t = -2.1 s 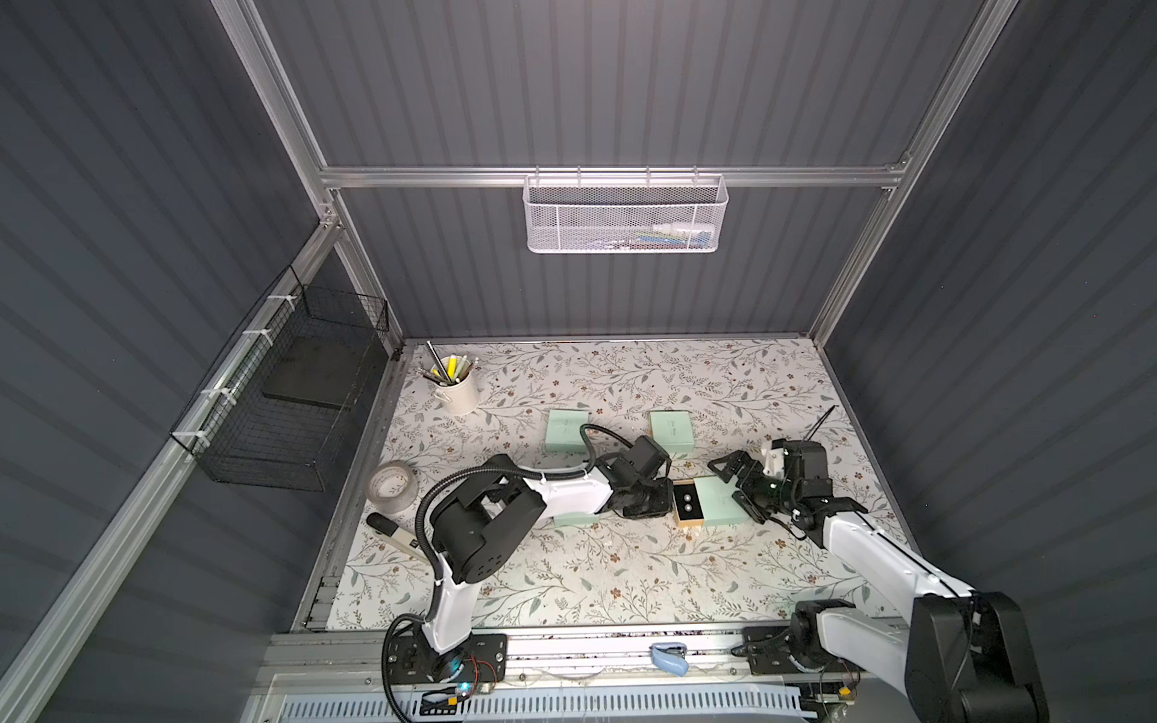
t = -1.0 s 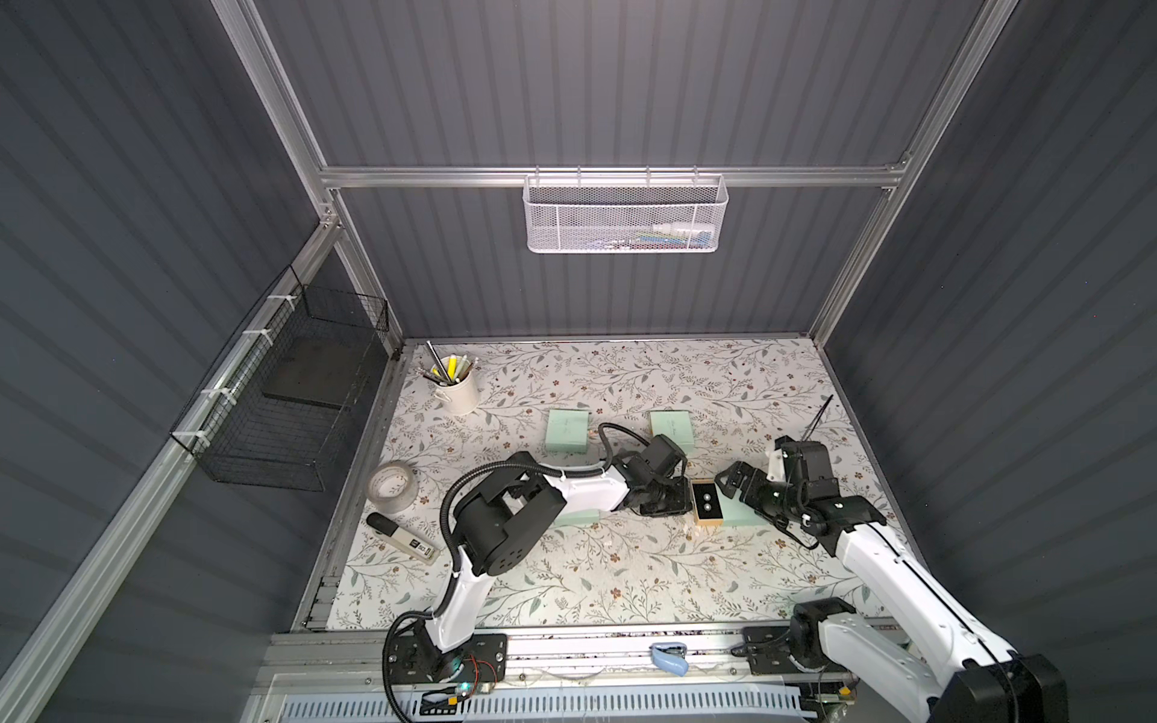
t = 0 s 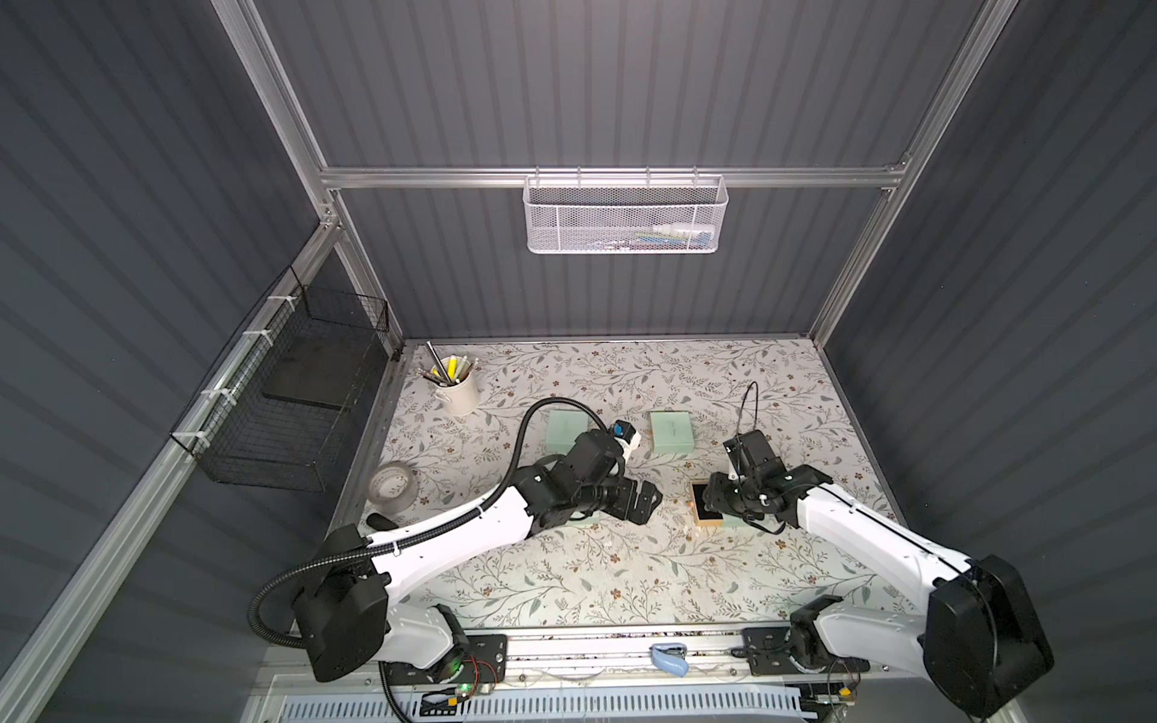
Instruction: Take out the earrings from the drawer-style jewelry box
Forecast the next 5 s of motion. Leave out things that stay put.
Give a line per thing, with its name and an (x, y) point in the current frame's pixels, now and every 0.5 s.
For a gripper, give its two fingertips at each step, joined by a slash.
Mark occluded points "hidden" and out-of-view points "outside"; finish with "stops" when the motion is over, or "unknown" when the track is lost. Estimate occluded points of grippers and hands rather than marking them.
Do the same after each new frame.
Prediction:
robot's left gripper: (619, 482)/(661, 499) (628, 480)/(669, 505) (620, 484)/(658, 514) (618, 480)/(656, 511) (617, 479)/(655, 510) (612, 475)/(650, 505) (571, 461)/(616, 482) stops
robot's right gripper: (704, 495)/(724, 501) (700, 493)/(714, 497) (699, 493)/(711, 496) (699, 496)/(709, 497) (701, 492)/(708, 494) (687, 485)/(695, 486) (639, 474)/(646, 475) (632, 473)/(639, 473) stops

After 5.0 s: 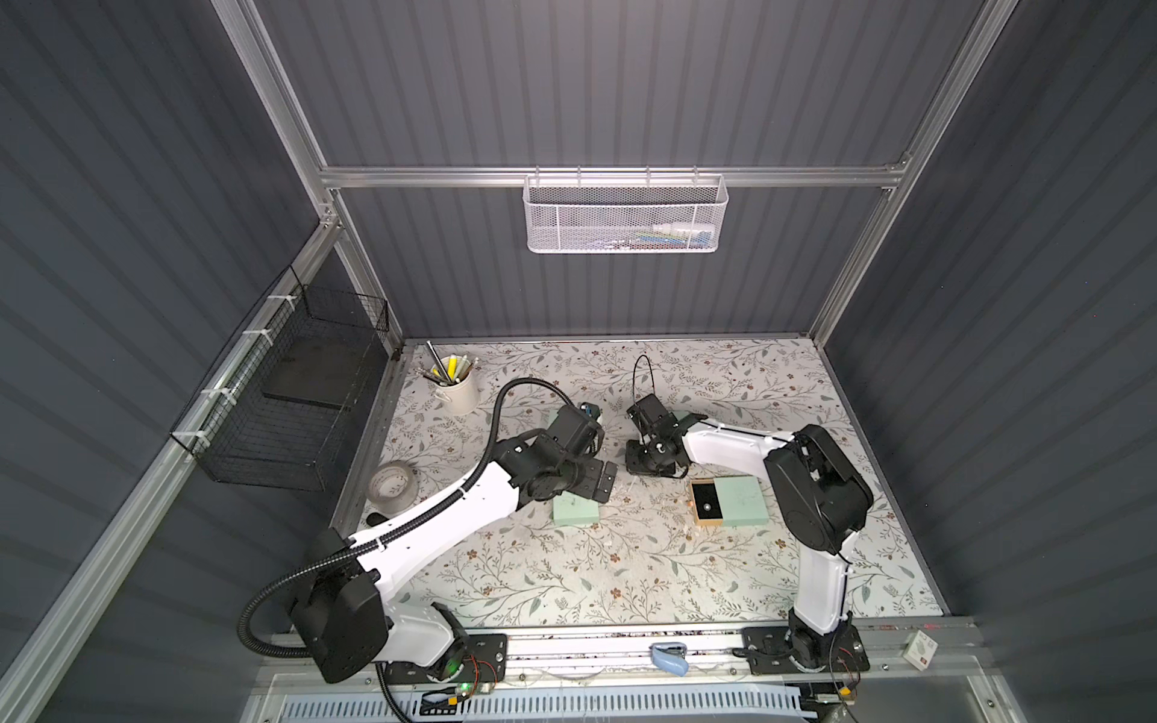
robot's left gripper: (566, 463)/(611, 479) (567, 463)/(612, 480) (567, 463)/(612, 480) (567, 463)/(612, 480) (603, 464)/(641, 487) (632, 492)/(662, 514) (624, 491)/(657, 511) (616, 483)/(651, 503) stops
robot's right gripper: (630, 467)/(639, 468) (628, 467)/(638, 469) (626, 467)/(637, 468) (628, 454)/(639, 456) (689, 492)/(706, 495) (708, 514)/(723, 517) (702, 506)/(716, 508) stops

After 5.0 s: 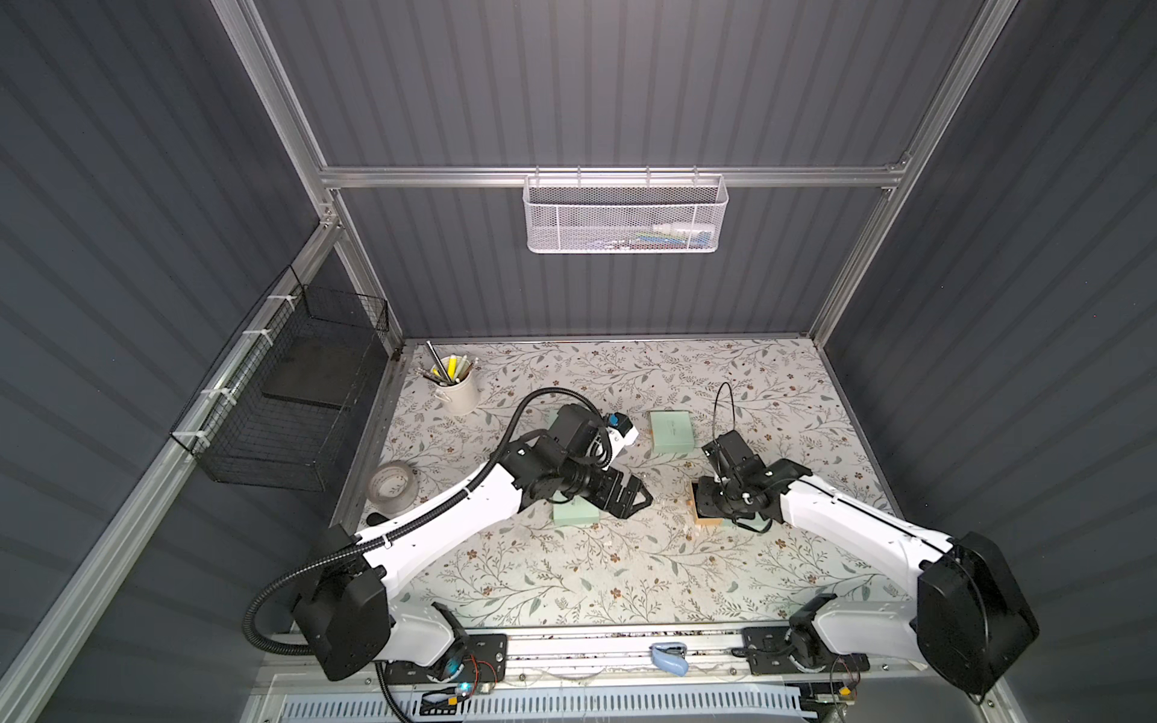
robot's left gripper: (614, 481)/(650, 502) (589, 469)/(631, 490) (569, 458)/(614, 476) (568, 458)/(613, 475) (568, 458)/(613, 475) (568, 458)/(613, 475) (570, 459)/(615, 476) (618, 481)/(651, 497) (663, 526)/(672, 530) (683, 514)/(684, 515) (692, 509)/(693, 509)
robot's right gripper: (703, 502)/(711, 503) (659, 501)/(668, 502) (641, 497)/(649, 497) (636, 495)/(645, 495) (636, 499)/(646, 498) (633, 498)/(645, 498) (633, 488)/(646, 488) (714, 468)/(738, 480) (745, 475)/(774, 507) (737, 470)/(762, 500) (733, 472)/(758, 502)

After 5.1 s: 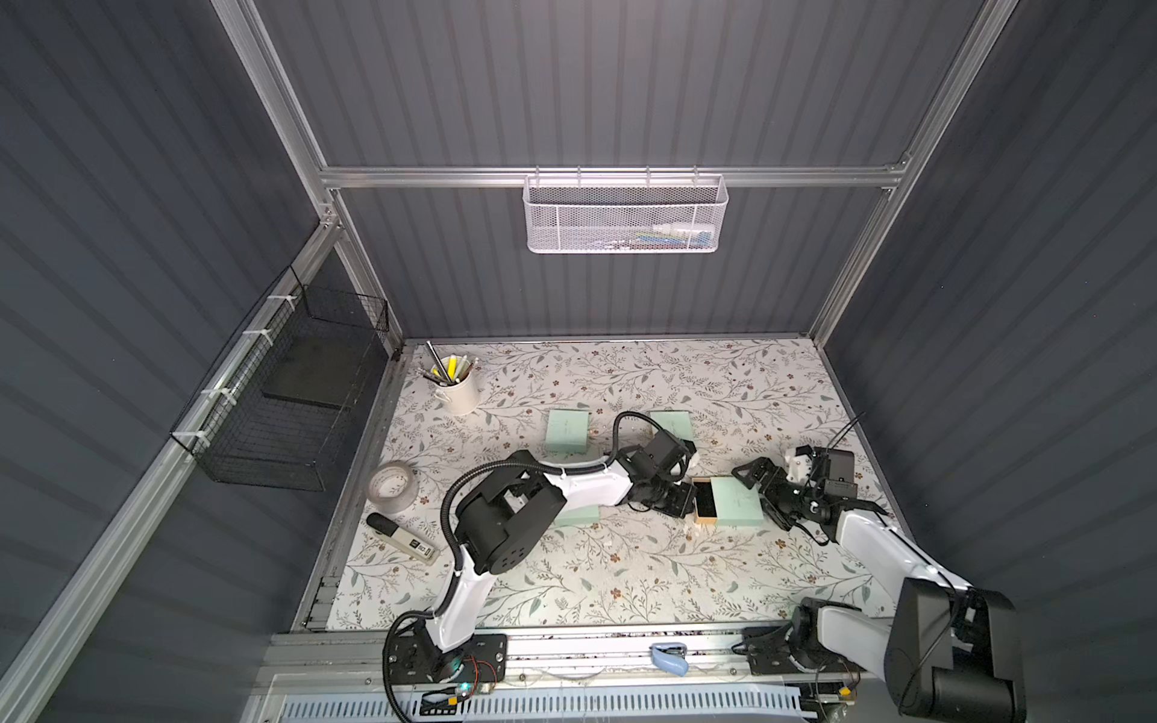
mint green drawer-style jewelry box: (729, 501) (732, 499) (734, 497) (722, 496) (706, 493) (693, 487) stops
robot's left gripper: (693, 510)/(694, 510) (703, 505)/(704, 506) (709, 505)/(710, 505) (699, 505)/(700, 506) (678, 501)/(679, 501) (665, 498)/(666, 498) (660, 500)/(661, 501) (657, 499)/(659, 499) (629, 456)/(666, 468) (509, 423)/(559, 417) (427, 453)/(473, 437)
robot's right gripper: (733, 472)/(758, 502) (733, 470)/(756, 500) (731, 471)/(753, 501) (720, 471)/(743, 499) (696, 470)/(721, 497) (683, 464)/(707, 490) (681, 462)/(706, 488) (682, 462)/(707, 488) (693, 439)/(722, 463) (757, 432)/(796, 455) (783, 455)/(829, 476)

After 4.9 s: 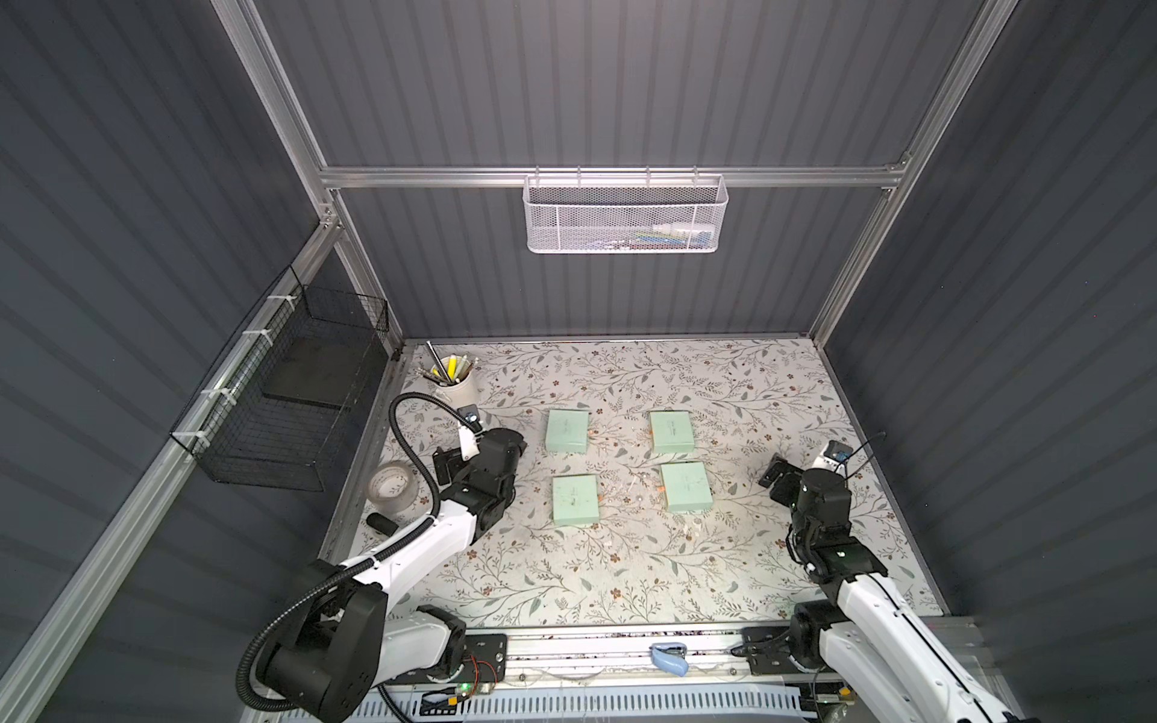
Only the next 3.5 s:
robot's right gripper: (777, 455)/(823, 477) (784, 449)/(829, 468) (779, 440)/(825, 454) (757, 442)/(802, 449) (761, 420)/(806, 428) stops

